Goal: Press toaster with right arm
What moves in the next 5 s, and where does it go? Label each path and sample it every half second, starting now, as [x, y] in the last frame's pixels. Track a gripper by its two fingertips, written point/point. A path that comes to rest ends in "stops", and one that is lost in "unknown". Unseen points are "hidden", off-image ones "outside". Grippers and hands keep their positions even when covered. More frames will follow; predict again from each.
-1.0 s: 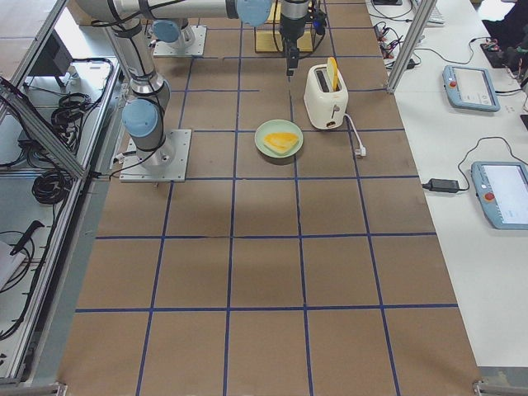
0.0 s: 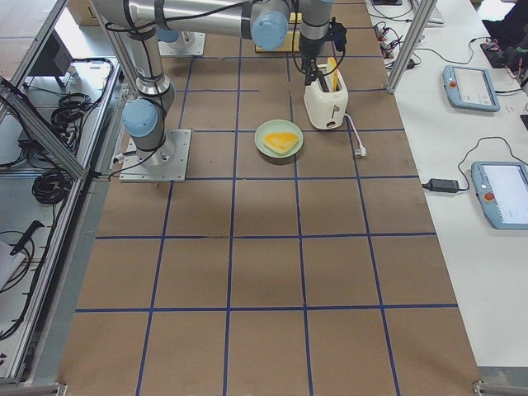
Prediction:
yellow bread slice: [332, 73] hidden hidden hidden hidden hidden hidden hidden [332, 84] hidden hidden
black robot gripper: [308, 85]/[308, 83] [324, 96]/[325, 95] [336, 104]/[338, 103] [336, 106]/[338, 105] [337, 108]/[339, 107] [337, 110]/[339, 109] [337, 112]/[339, 111] [336, 116]/[339, 115] [337, 119]/[340, 119] [348, 118]/[350, 118] [349, 107]/[351, 106]

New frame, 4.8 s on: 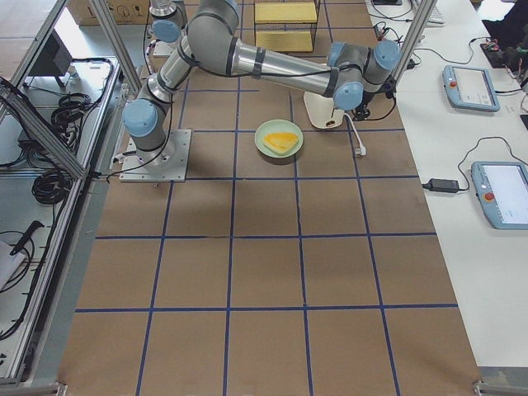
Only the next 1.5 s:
black robot gripper: [353, 118]/[355, 117] [346, 95]/[347, 94] [337, 73]/[338, 72] [299, 72]/[300, 70]

